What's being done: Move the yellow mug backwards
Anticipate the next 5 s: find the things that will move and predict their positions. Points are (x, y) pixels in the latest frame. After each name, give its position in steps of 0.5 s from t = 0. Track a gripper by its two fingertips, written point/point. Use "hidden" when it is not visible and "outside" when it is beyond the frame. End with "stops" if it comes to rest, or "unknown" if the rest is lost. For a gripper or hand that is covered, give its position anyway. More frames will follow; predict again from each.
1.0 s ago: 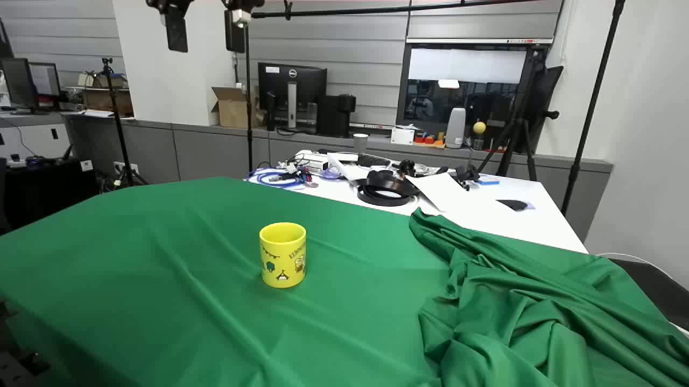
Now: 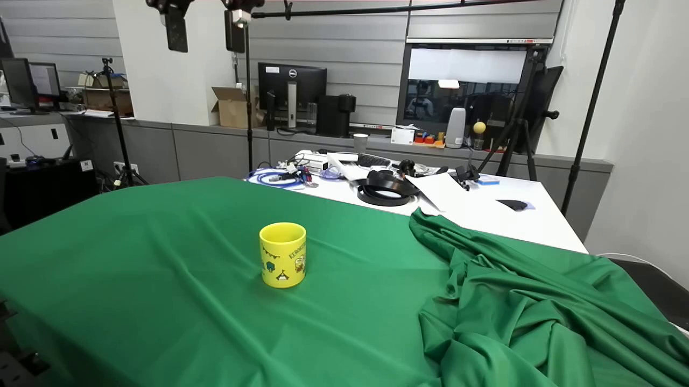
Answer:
yellow mug: (283, 255) (283, 255) (283, 255) (283, 255) (283, 255) (283, 255) (283, 255) (283, 254) (288, 245) (293, 235) (297, 223)
gripper: (233, 51)/(180, 50) (265, 69)/(214, 70) (288, 139)/(239, 137) (290, 184)/(240, 183) (289, 189)/(241, 188) (292, 208)/(249, 205) (291, 226)/(249, 222) (287, 245)/(254, 241) (272, 250)/(261, 249) (271, 246)/(266, 246) (282, 218)/(278, 218)

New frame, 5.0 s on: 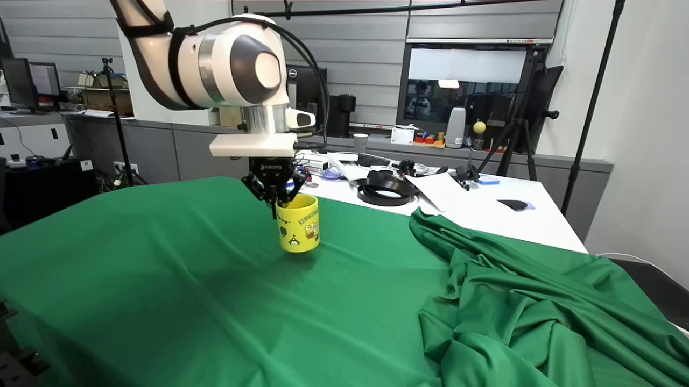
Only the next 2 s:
yellow mug: (297, 223) (289, 216) (284, 226) stops
gripper: (282, 218)/(278, 218) (274, 211)/(270, 211) (270, 221)/(266, 221) (276, 220)/(263, 219) (287, 207)/(255, 206)

